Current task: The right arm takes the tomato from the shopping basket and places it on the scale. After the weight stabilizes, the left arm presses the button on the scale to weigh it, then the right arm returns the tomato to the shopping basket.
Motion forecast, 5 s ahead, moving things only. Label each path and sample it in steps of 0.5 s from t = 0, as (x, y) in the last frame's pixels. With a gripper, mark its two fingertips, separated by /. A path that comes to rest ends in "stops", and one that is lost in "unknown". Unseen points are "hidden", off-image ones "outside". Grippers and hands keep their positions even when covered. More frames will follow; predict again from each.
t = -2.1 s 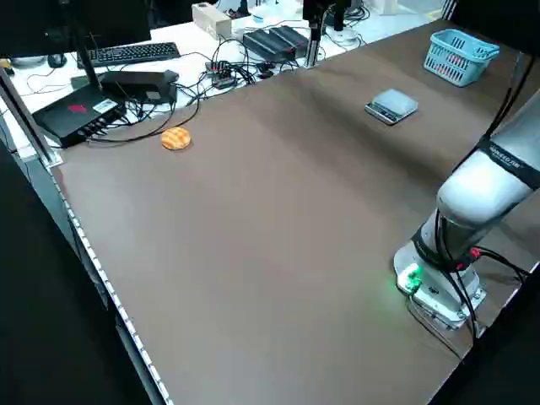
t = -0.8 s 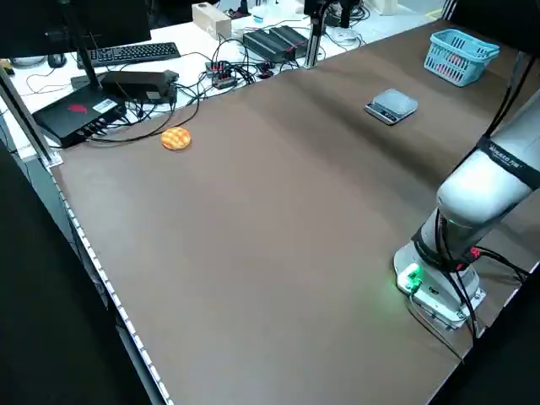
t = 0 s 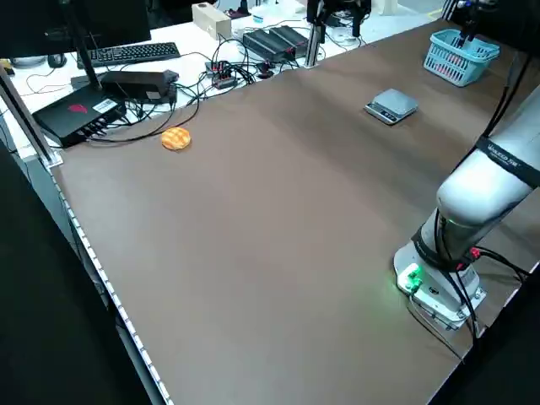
red tomato: (456, 59) (456, 59) (456, 59) (456, 59) (456, 59) (456, 58) (459, 47) (461, 29) (441, 30) (425, 52) (410, 77)
left gripper: (321, 43)/(356, 36) (319, 42)/(356, 38) (316, 41)/(355, 40) (317, 41)/(352, 42) (318, 40)/(349, 44) (319, 40)/(348, 45) (321, 42)/(349, 47) (321, 43)/(349, 48) (324, 47)/(350, 52) (332, 56)/(350, 58) (342, 64)/(350, 65)
right gripper: (460, 46)/(470, 41) (456, 53)/(466, 49) (453, 59)/(463, 56) (452, 59)/(462, 56) (452, 60)/(462, 56) (451, 58)/(462, 55) (455, 46)/(464, 45) (459, 25)/(465, 30) (440, 25)/(446, 30) (425, 47)/(431, 51) (410, 71)/(417, 76)

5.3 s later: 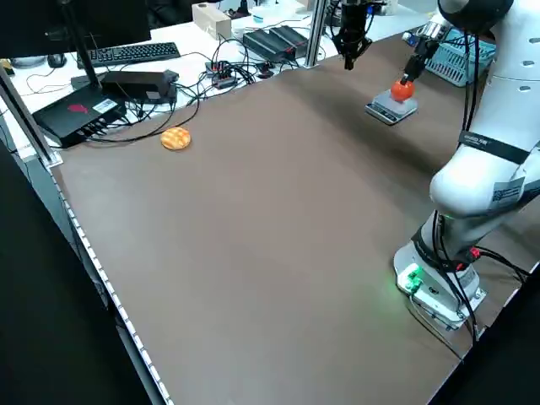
left gripper: (347, 69)/(350, 69) (353, 74)/(356, 74) (354, 75)/(357, 75) (354, 75)/(357, 75) (354, 75)/(358, 76) (370, 84)/(374, 84) (373, 91)/(376, 91) (374, 97)/(378, 97) (379, 102)/(382, 102) (382, 106)/(385, 106) (382, 112)/(385, 112)

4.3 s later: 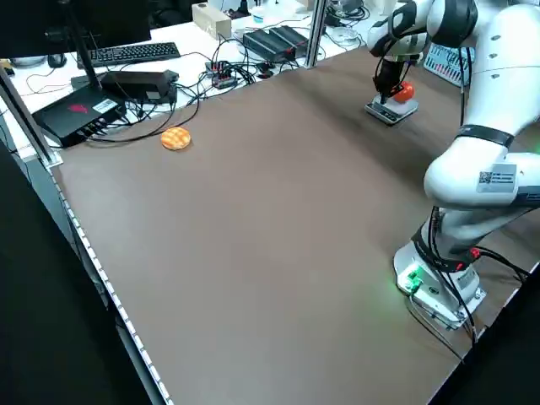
left gripper: (381, 104)/(385, 104) (382, 109)/(385, 109) (382, 114)/(386, 114) (383, 113)/(386, 113) (383, 113)/(386, 113) (383, 114)/(386, 114) (380, 110)/(383, 110) (369, 94)/(372, 94) (358, 78)/(361, 78) (339, 63)/(350, 65) (314, 49)/(339, 53)

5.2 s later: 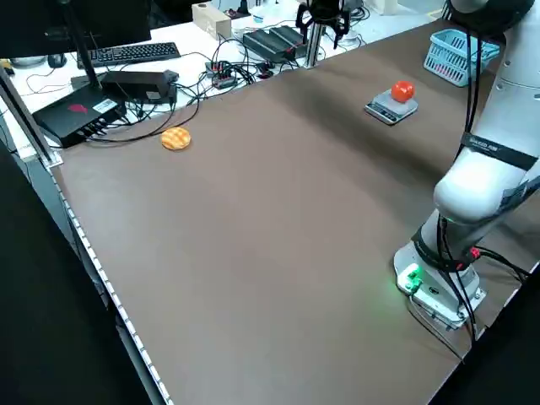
left gripper: (305, 44)/(335, 48) (296, 43)/(329, 43) (288, 42)/(324, 37) (289, 37)/(323, 32) (292, 32)/(323, 26) (295, 28)/(322, 21) (298, 29)/(325, 22) (300, 31)/(327, 23) (303, 32)/(329, 24) stops

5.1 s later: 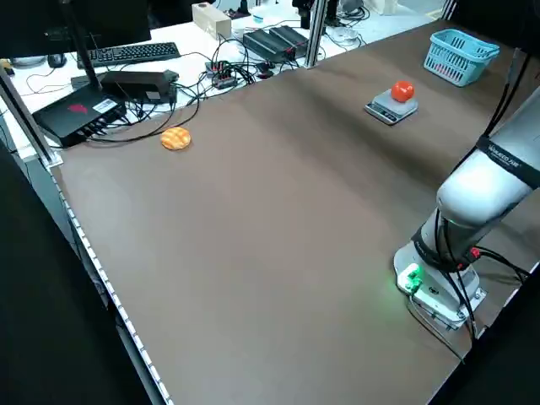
right gripper: outside outside outside outside outside (425, 47)/(430, 53) (418, 65)/(422, 67) (410, 83)/(414, 82) (406, 87)/(412, 86) stops

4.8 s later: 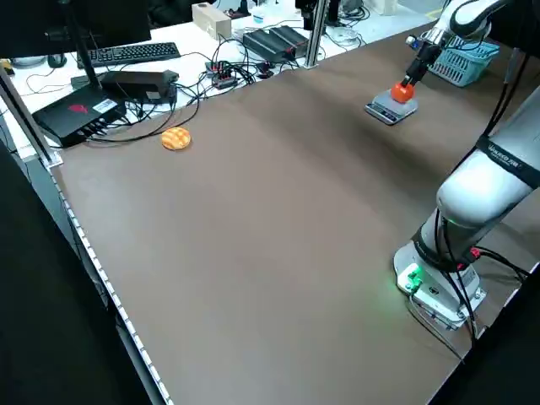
red tomato: (402, 91) (402, 92) (402, 92) (401, 89) (400, 86) (422, 63) (445, 40) (464, 23) (469, 29) (465, 37) (462, 42)
right gripper: (402, 86)/(410, 89) (402, 87)/(409, 89) (401, 88)/(408, 89) (400, 86)/(407, 87) (398, 84)/(406, 84) (421, 63)/(427, 61) (443, 42)/(449, 37) (462, 26)/(467, 20) (464, 32)/(473, 25) (459, 40)/(470, 33) (455, 46)/(468, 39)

